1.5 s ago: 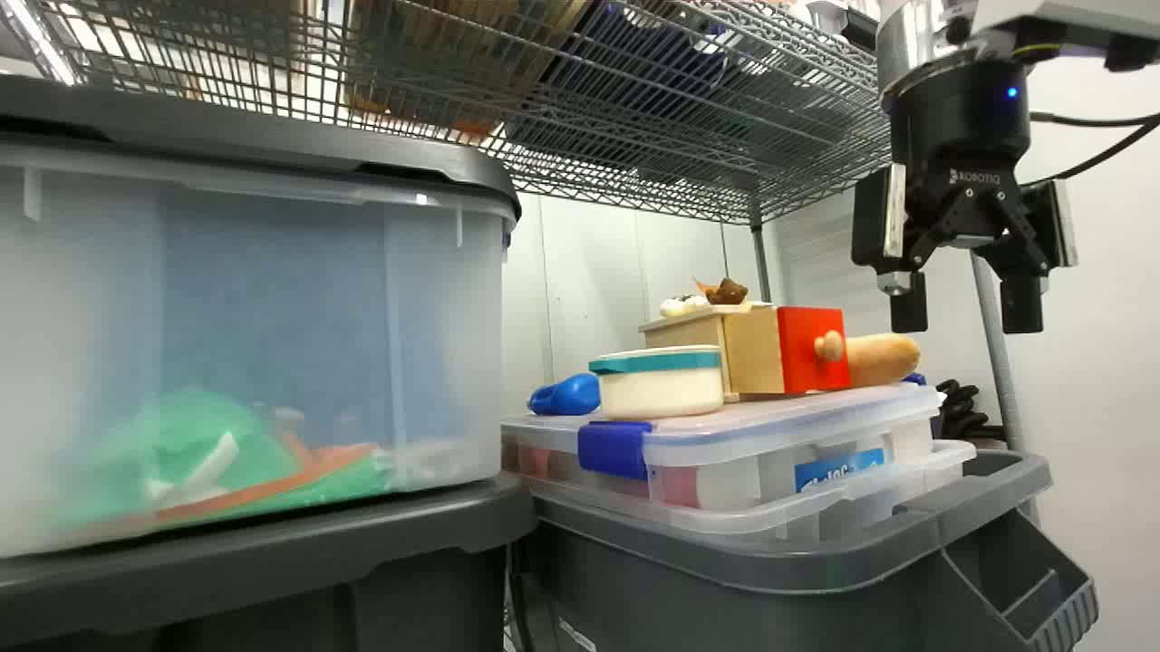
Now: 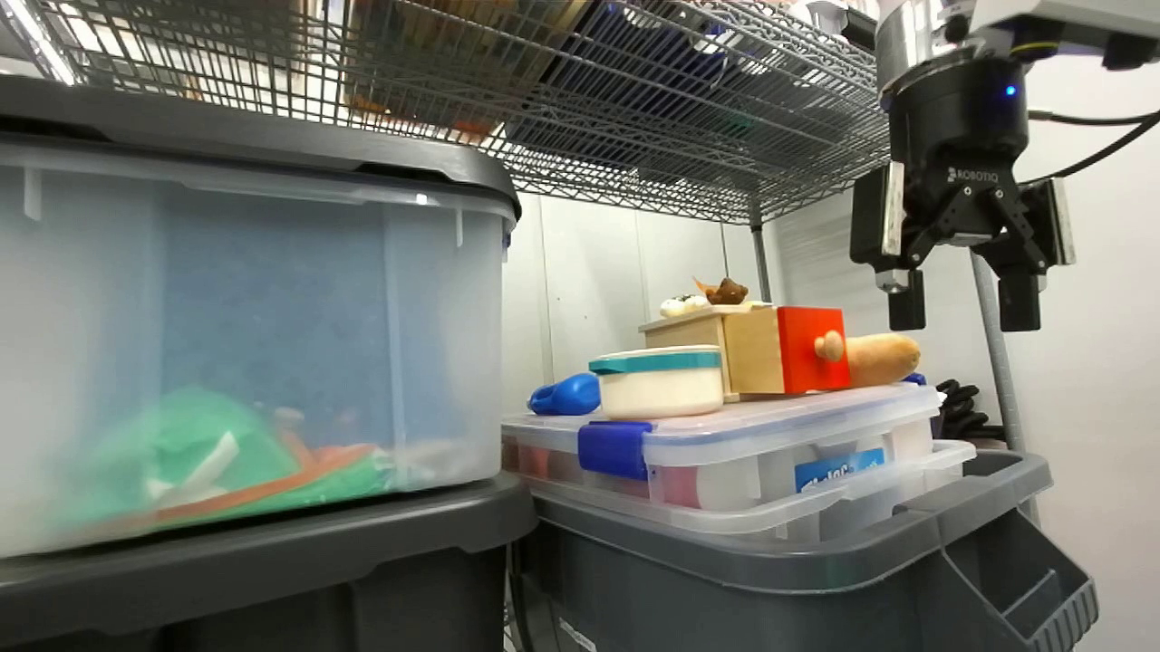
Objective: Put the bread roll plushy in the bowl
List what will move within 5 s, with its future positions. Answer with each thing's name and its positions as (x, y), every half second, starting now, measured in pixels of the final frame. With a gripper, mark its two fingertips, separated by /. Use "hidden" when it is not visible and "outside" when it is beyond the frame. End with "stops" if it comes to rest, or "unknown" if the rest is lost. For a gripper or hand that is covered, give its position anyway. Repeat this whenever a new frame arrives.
gripper: (1015, 332)/(912, 332) (1015, 332)/(912, 332) (1015, 334)/(916, 335) (1007, 339)/(916, 339) (989, 318)/(902, 318) (1009, 300)/(927, 304) (1024, 307)/(954, 316) (994, 324)/(937, 335) (969, 318)/(918, 326) (967, 339)/(921, 347) (964, 351)/(918, 360)

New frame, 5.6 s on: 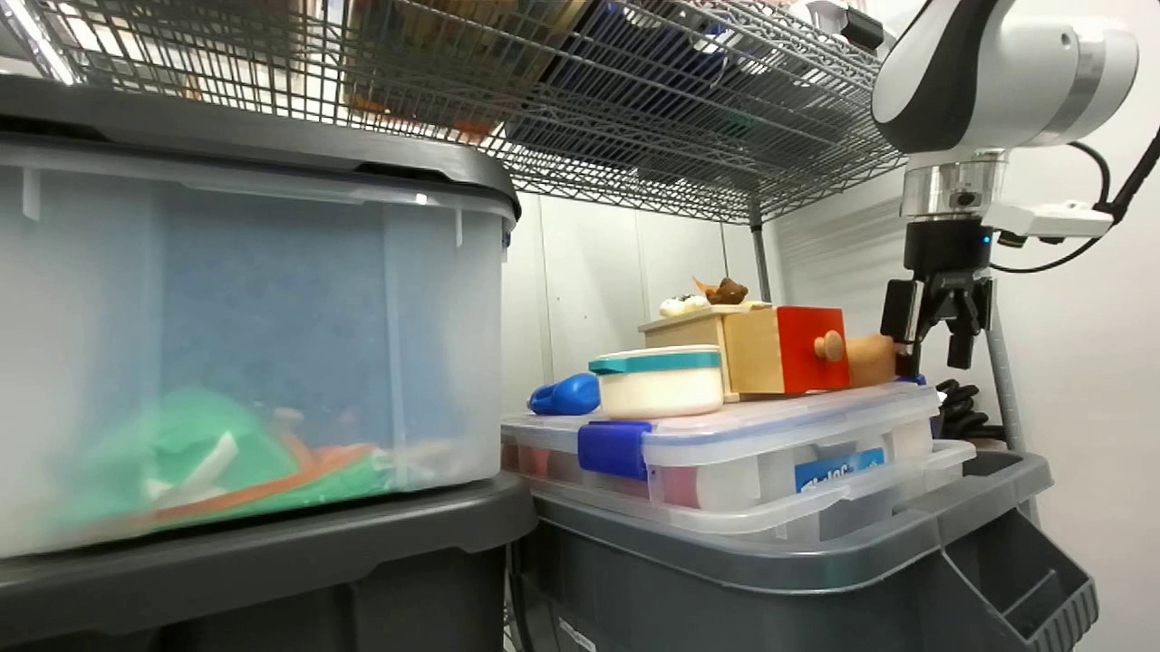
bread roll plushy: (861, 362) (861, 362) (861, 362) (861, 362) (862, 362) (862, 362) (863, 355) (864, 305) (853, 266) (811, 258) (772, 255)
gripper: (956, 370)/(908, 379) (946, 350)/(898, 357) (945, 342)/(897, 349) (937, 349)/(892, 356) (921, 362)/(896, 366) (908, 369)/(905, 370) (906, 360)/(903, 360) (907, 313)/(903, 313) (917, 256)/(914, 256) (886, 242)/(882, 241) (824, 243)/(820, 242)

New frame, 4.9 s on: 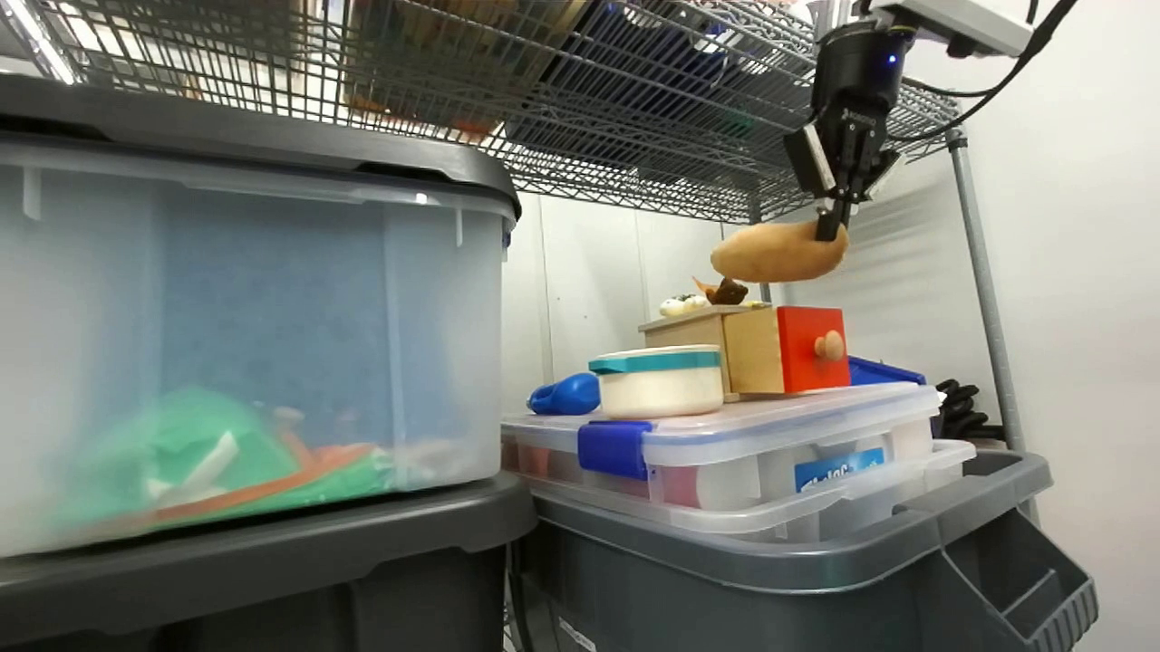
bread roll plushy: (779, 252) (752, 263) (728, 280) (704, 301) (681, 321) (673, 329) stops
gripper: (835, 243)/(831, 243) (808, 245)/(804, 245) (766, 278)/(762, 277) (739, 303)/(735, 303) (729, 301)/(715, 298) (736, 287)/(682, 277) (753, 269)/(679, 253) (816, 227)/(728, 210) (910, 177)/(806, 155) (1045, 201)/(935, 196) (1074, 232)/(966, 236)

